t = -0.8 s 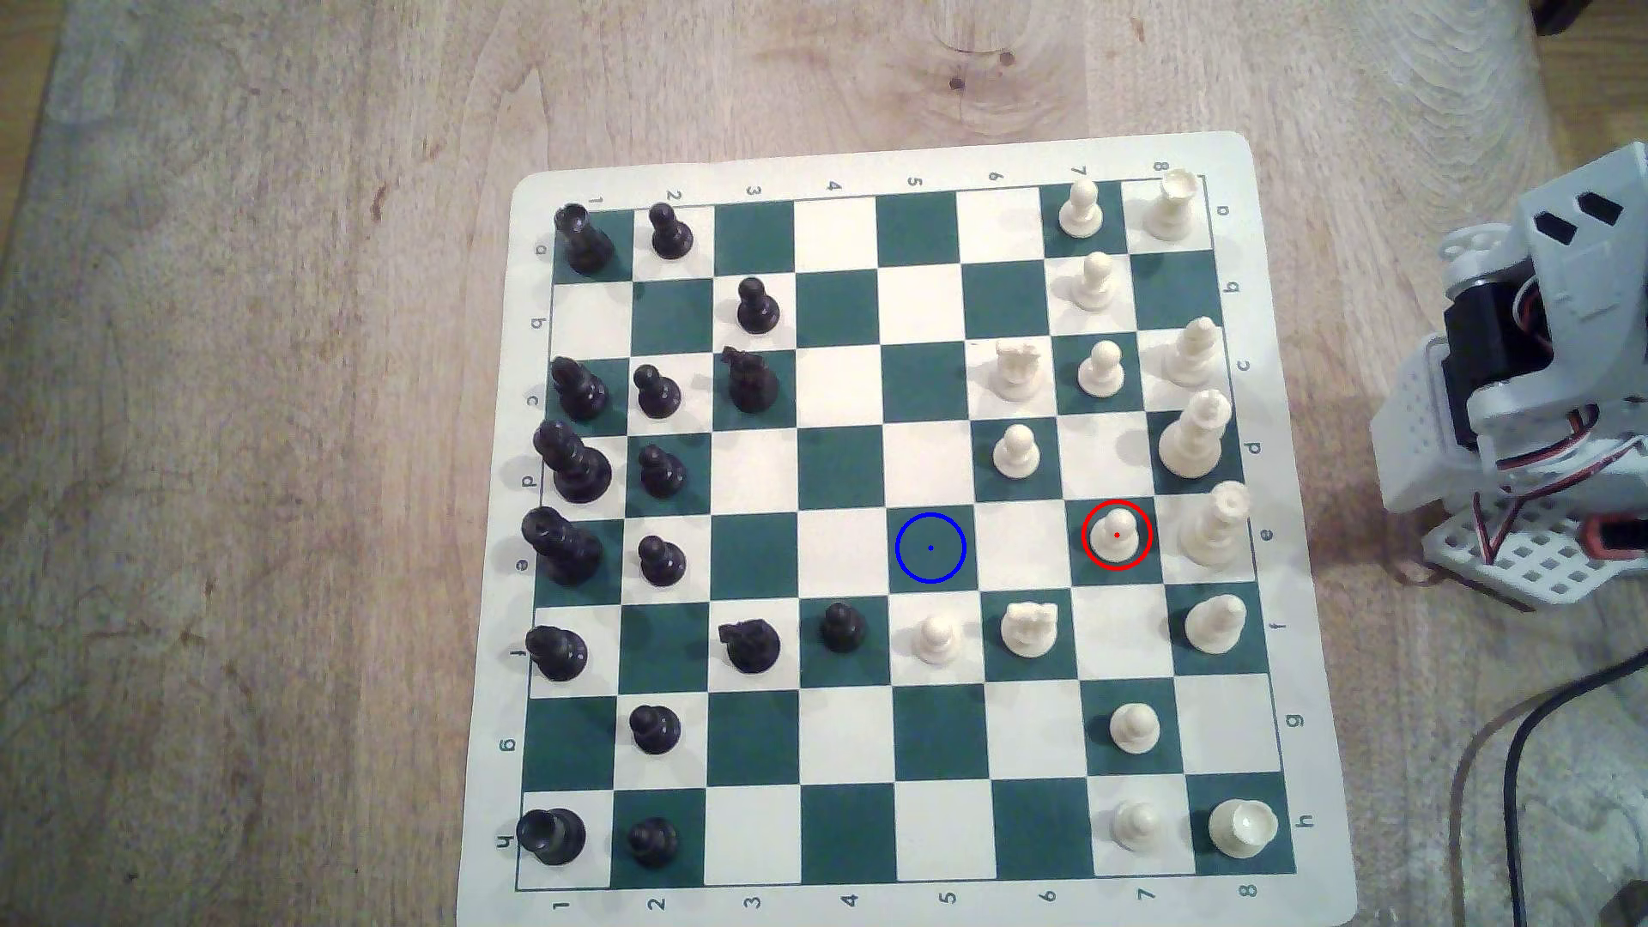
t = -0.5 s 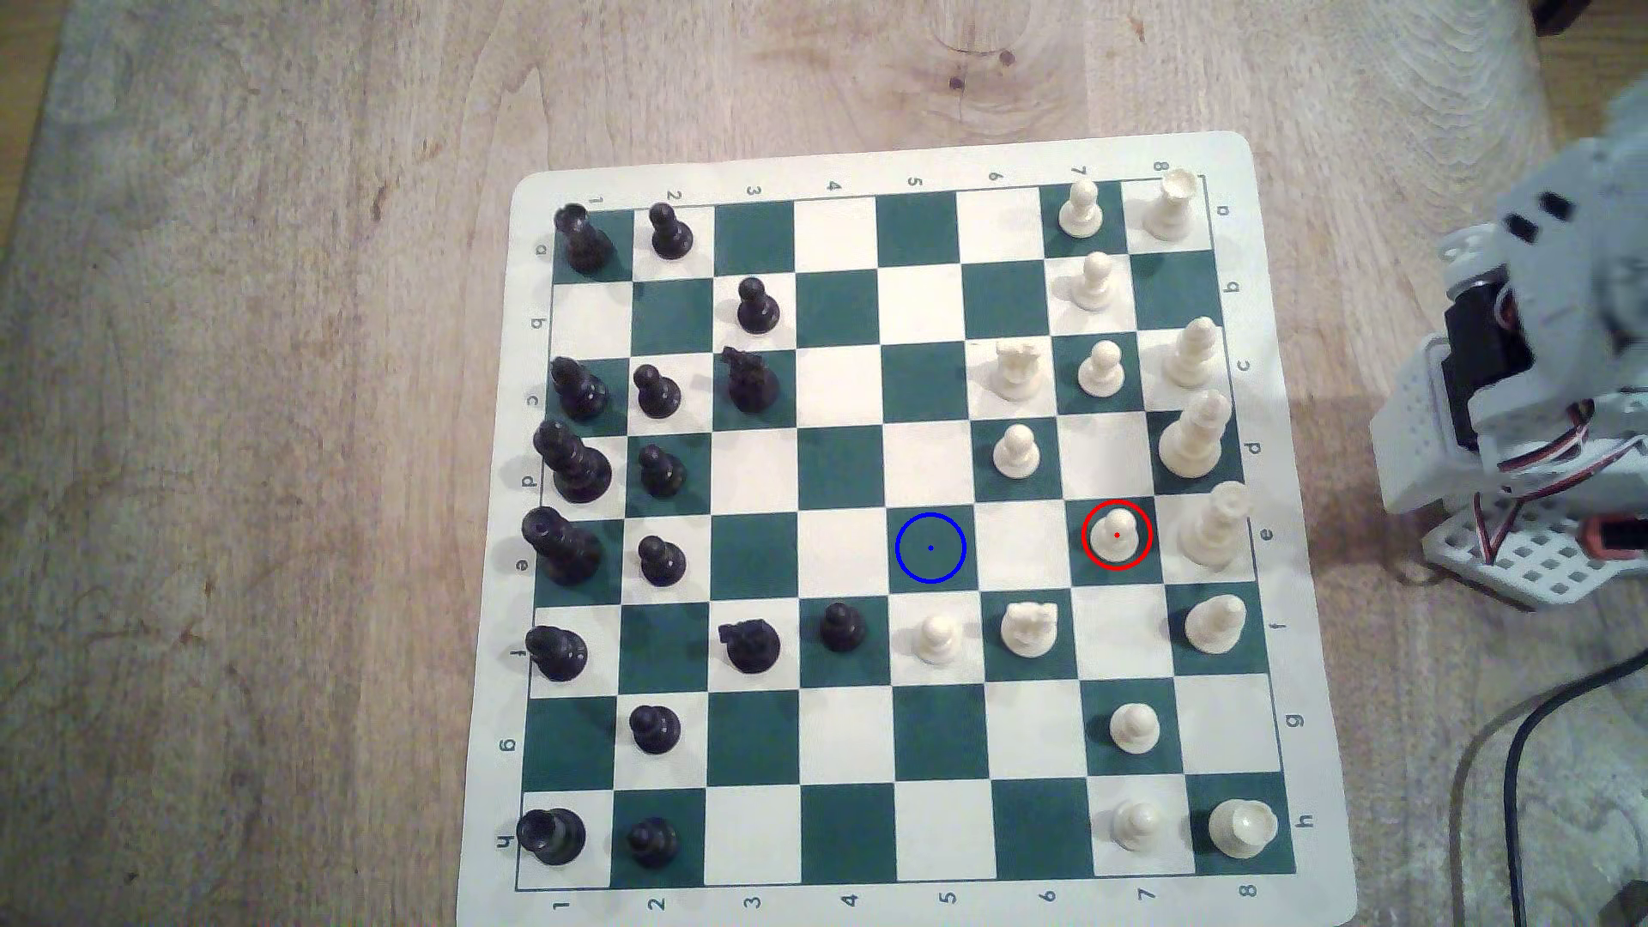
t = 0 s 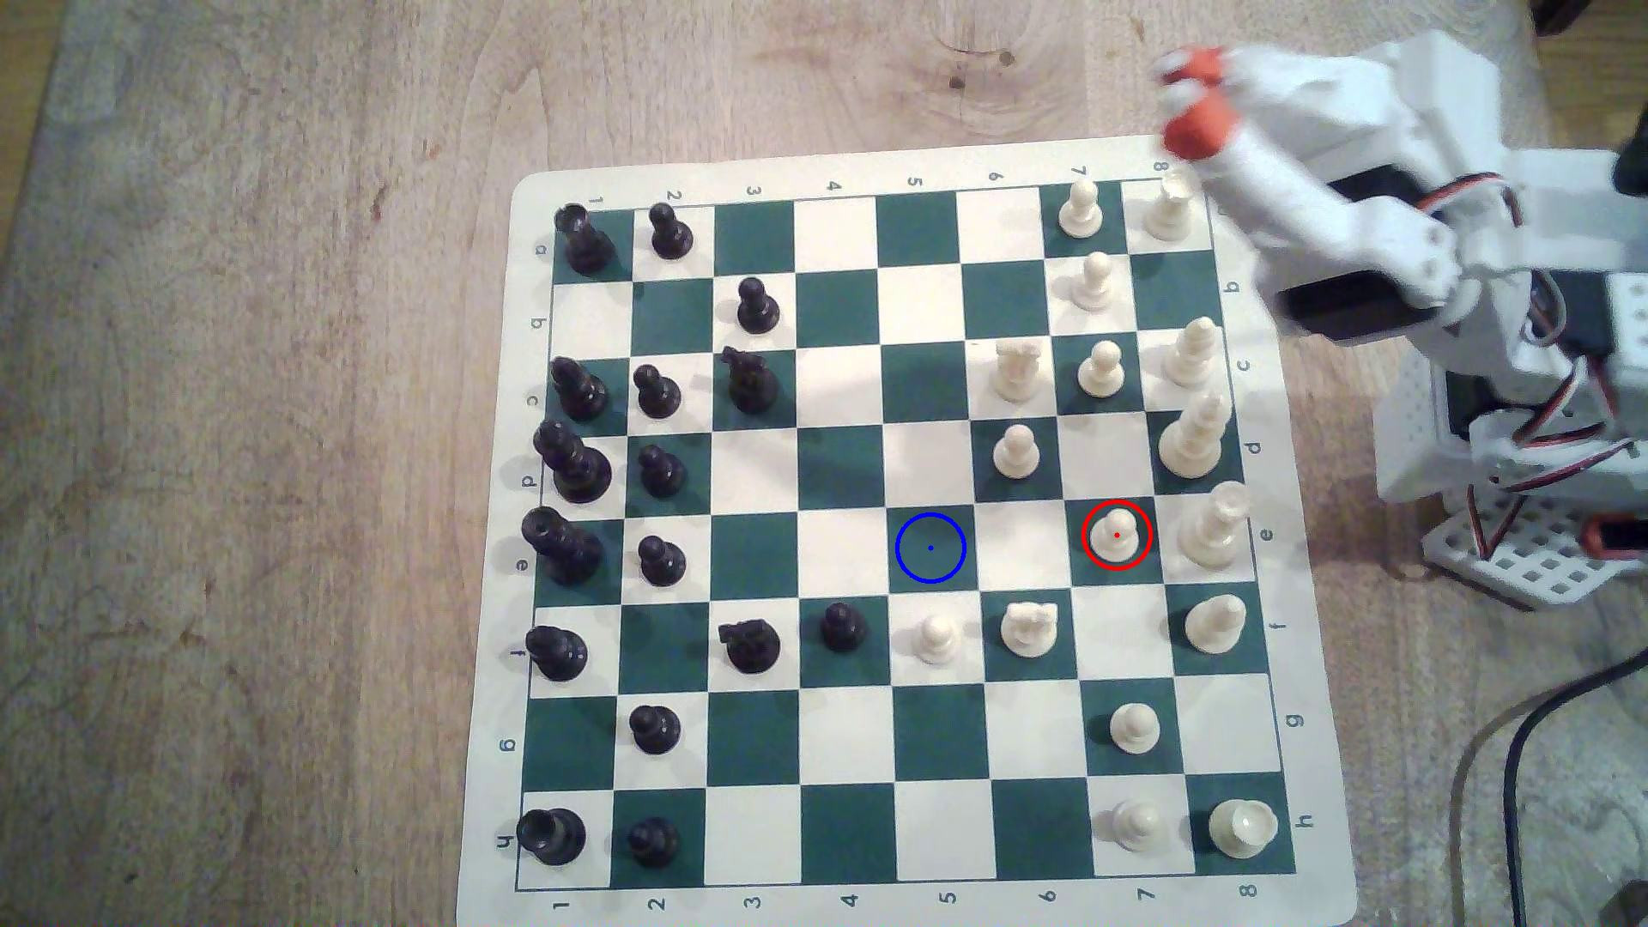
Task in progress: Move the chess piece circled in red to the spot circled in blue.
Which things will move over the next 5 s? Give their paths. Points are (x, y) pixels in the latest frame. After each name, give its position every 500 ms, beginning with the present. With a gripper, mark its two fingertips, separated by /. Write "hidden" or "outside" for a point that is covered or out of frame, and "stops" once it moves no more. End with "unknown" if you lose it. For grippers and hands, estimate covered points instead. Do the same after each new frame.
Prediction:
white pawn: (1115, 536) (1115, 536) (1115, 536) (1115, 536) (1115, 536) (1115, 536) (1115, 536) (1115, 536) (1115, 536) (1115, 536) (1064, 534)
gripper: (1132, 86)/(1132, 87) (1034, 314)/(1035, 315) (1073, 392)/(1074, 393) (1090, 473)/(1093, 498) (1121, 492)/(1129, 543) (1129, 505)/(1138, 553) (1113, 497)/(1120, 545) (1100, 506)/(1107, 547) (1104, 514)/(1111, 551) (1102, 515)/(1105, 532) (1125, 513)/(1129, 528)

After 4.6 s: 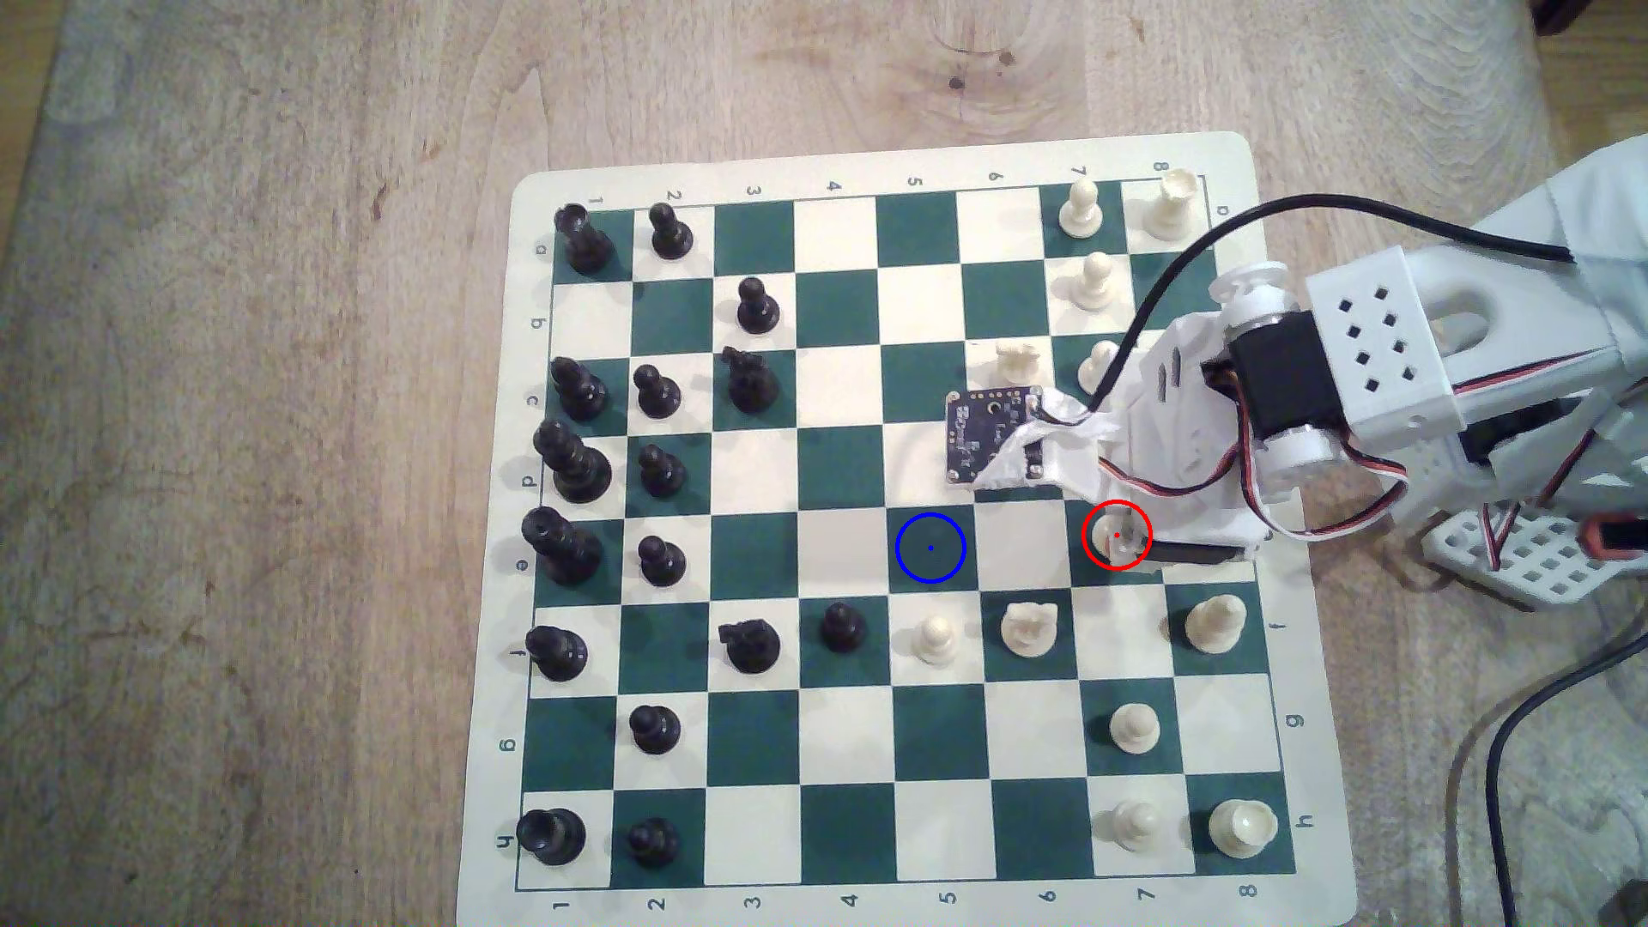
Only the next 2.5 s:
white pawn: (1115, 536) (1051, 534) (988, 532) (924, 530) (927, 538) (929, 545)
gripper: (1103, 523)/(1107, 538) (1125, 507)/(1129, 523) (980, 495)/(983, 511) (905, 525)/(907, 541) (925, 527)/(926, 541) (921, 539)/(923, 553)

